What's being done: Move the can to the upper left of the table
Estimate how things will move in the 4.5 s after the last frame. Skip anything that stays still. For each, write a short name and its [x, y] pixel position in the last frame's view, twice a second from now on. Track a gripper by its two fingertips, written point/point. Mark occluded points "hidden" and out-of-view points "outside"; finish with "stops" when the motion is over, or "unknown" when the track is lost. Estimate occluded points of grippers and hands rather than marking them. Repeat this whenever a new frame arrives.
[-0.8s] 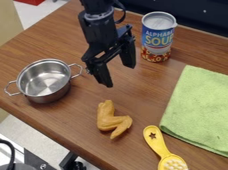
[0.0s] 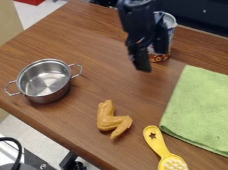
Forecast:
alphabet soup can: [157, 37] [157, 37] [157, 37] [155, 37] [144, 35] [138, 35] [123, 32] [101, 26] [93, 24] [90, 23]
black robot gripper: [145, 71]/[162, 53] [177, 66]/[190, 50] [190, 57]/[196, 41] [180, 49]/[187, 32] [161, 44]/[169, 29] [150, 48]/[161, 34] [131, 42]/[145, 29] [108, 35]/[122, 21] [102, 32]/[114, 18] [101, 31]/[112, 16]

